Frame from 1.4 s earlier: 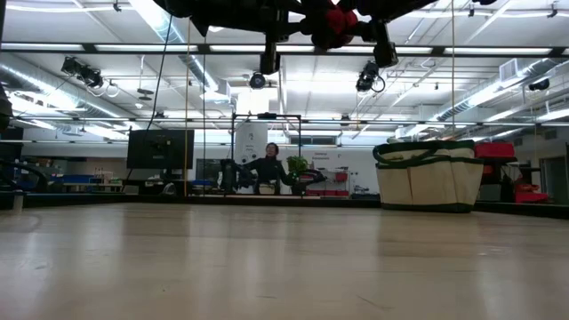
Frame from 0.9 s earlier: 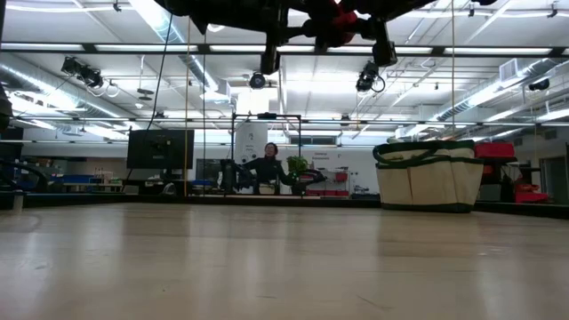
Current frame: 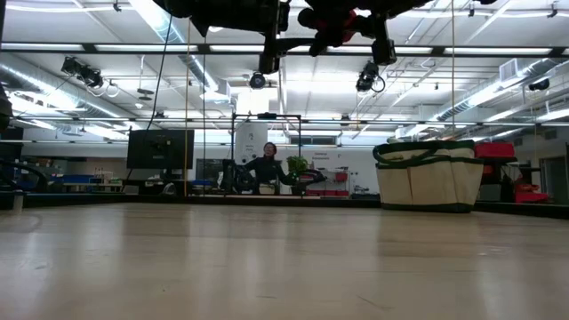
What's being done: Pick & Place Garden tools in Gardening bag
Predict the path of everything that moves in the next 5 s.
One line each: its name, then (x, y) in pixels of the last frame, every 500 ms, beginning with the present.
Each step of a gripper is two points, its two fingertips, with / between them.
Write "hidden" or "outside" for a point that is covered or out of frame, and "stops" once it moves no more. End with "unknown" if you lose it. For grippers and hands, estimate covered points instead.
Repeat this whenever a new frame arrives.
red and black gardening glove: (330, 19) (335, 18) (339, 17) (343, 18) (346, 26) (349, 35) (351, 41) (351, 44) (344, 45) (340, 47) (353, 52)
robot's left gripper: (322, 40)/(328, 1) (319, 40)/(324, 3) (313, 32)/outside (288, 19)/outside (286, 31)/outside stops
robot's right gripper: (326, 30)/(324, 19) (333, 26)/(331, 15) (339, 31)/(338, 22) (340, 30)/(339, 23) (340, 32)/(340, 26) (341, 45)/(343, 40) (344, 52)/(346, 48) (344, 56)/(347, 53) (333, 53)/(336, 50) (329, 51)/(332, 50) (341, 57)/(344, 56)

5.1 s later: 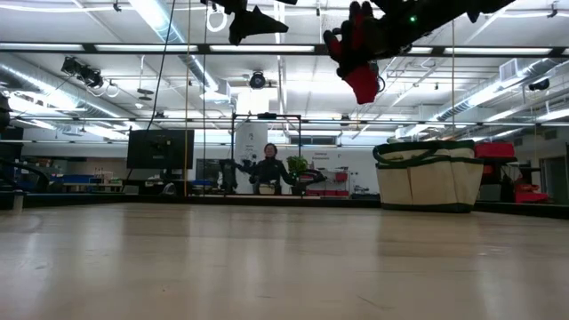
red and black gardening glove: (357, 53) (374, 65) (392, 76) (409, 88) (425, 103) (430, 111) (432, 113) (434, 113) (435, 114) (432, 115) (429, 119)
robot's right gripper: (346, 60)/(349, 60) (364, 72)/(367, 72) (382, 93)/(385, 93) (402, 89)/(405, 89) (415, 104)/(418, 105) (424, 119)/(428, 120) (429, 119)/(435, 120) (427, 115)/(435, 117) (420, 112)/(440, 116) (416, 109)/(437, 114) (411, 108)/(432, 113)

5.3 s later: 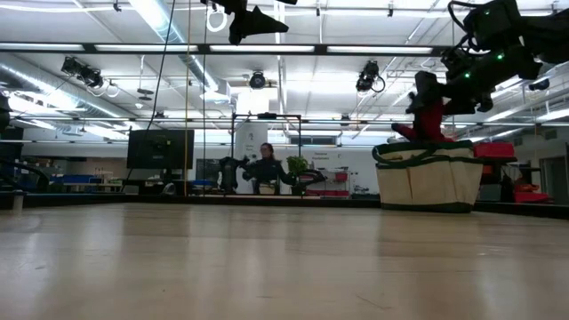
red and black gardening glove: (427, 123) (428, 126) (424, 129) (422, 130) (421, 127) (419, 121) (426, 126) (434, 132) (438, 135) stops
robot's right gripper: (409, 108)/(434, 114) (417, 108)/(445, 113) (413, 104)/(433, 110) (421, 107)/(426, 109) (418, 94)/(419, 94) (420, 90)/(420, 90) (425, 92)/(430, 95) (423, 90)/(442, 98) (406, 87)/(424, 95) (397, 83)/(405, 89) (384, 66)/(385, 69)

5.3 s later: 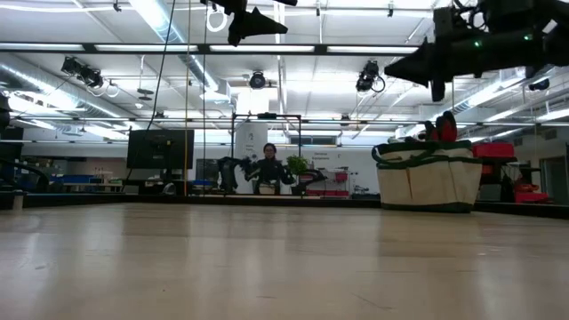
robot's right gripper: (383, 68)/(383, 69) (405, 89)/(405, 90) (422, 73)/(422, 73) (434, 85)/(434, 85) (452, 82)/(452, 82) (455, 77)/(455, 77) stops

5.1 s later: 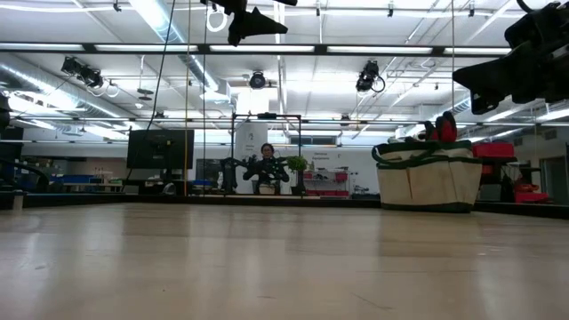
robot's left gripper: (286, 31)/(296, 4) (286, 31)/(296, 4) (287, 29)/(296, 3) (288, 3)/outside (249, 6)/outside (198, 30)/(186, 6) (169, 52)/(152, 32) (156, 65)/(132, 46) (152, 78)/(127, 61) (153, 83)/(130, 65) (153, 80)/(131, 57)

